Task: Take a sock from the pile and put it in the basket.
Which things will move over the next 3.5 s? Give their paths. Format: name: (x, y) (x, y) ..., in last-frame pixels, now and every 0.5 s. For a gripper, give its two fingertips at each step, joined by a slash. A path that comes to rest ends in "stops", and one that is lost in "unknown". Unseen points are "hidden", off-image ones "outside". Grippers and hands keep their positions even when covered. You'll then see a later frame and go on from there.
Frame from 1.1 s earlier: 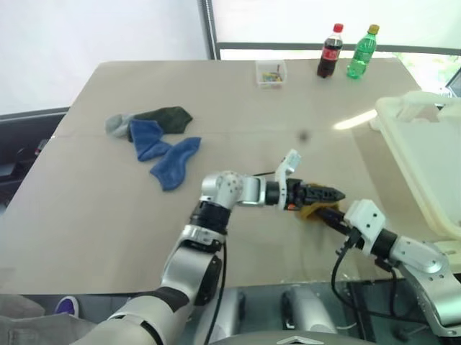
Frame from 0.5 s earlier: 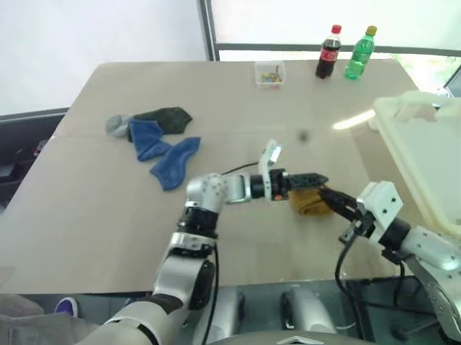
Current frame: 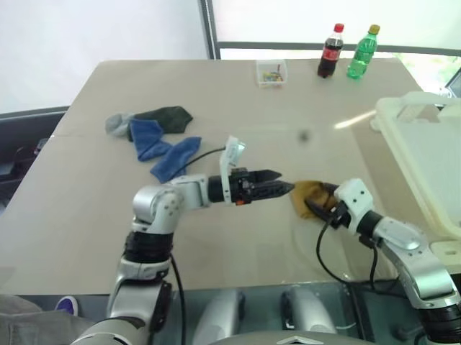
mustard yellow folded sock: (314, 199) (313, 199) (317, 196) (352, 177) (452, 126) (445, 154) (443, 161) (445, 162)
left gripper: (282, 175)/(295, 186) (254, 174)/(262, 201) (241, 176)/(245, 211) (243, 163)/(251, 196) (251, 146)/(261, 178) (251, 148)/(262, 179) (250, 148)/(261, 179) (225, 161)/(240, 187)
right gripper: (319, 183)/(305, 201) (319, 187)/(307, 201) (322, 191)/(315, 198) (332, 188)/(327, 192) outside (449, 153)/(446, 158) (441, 157)/(434, 163) (372, 166)/(348, 184)

